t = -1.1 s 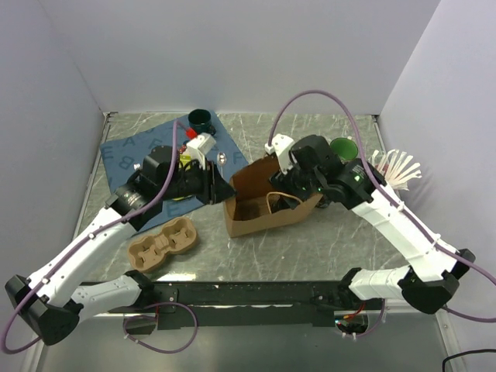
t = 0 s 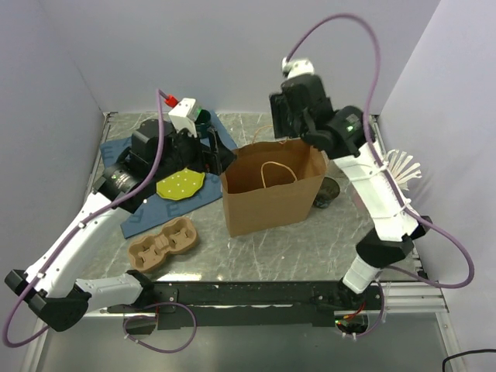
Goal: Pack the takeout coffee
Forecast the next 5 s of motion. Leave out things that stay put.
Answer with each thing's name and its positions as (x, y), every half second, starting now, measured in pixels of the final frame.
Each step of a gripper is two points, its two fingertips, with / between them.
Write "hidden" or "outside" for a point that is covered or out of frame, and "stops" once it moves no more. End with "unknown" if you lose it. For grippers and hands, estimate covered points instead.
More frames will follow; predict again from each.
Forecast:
white wrapped straw: hidden hidden (380, 174) (380, 174) (380, 168) (383, 147) (376, 126) (326, 141) (304, 172) hidden hidden
robot's left gripper: (211, 149)/(236, 155) (190, 151)/(215, 159) (183, 166)/(208, 175) (184, 165)/(210, 173) (187, 163)/(213, 171) (184, 164)/(209, 173) (172, 166)/(198, 173) (171, 157)/(199, 161) (173, 160)/(200, 163) (175, 159)/(201, 160) (173, 154)/(201, 157)
robot's right gripper: (280, 125)/(301, 120) (343, 144)/(364, 147) (366, 162)/(382, 166) (367, 160)/(381, 163) (380, 153)/(380, 153) (405, 129)/(405, 129) (395, 116)/(395, 116) (347, 133)/(347, 133) (322, 146)/(324, 147) (316, 147)/(334, 149) (317, 146)/(342, 148)

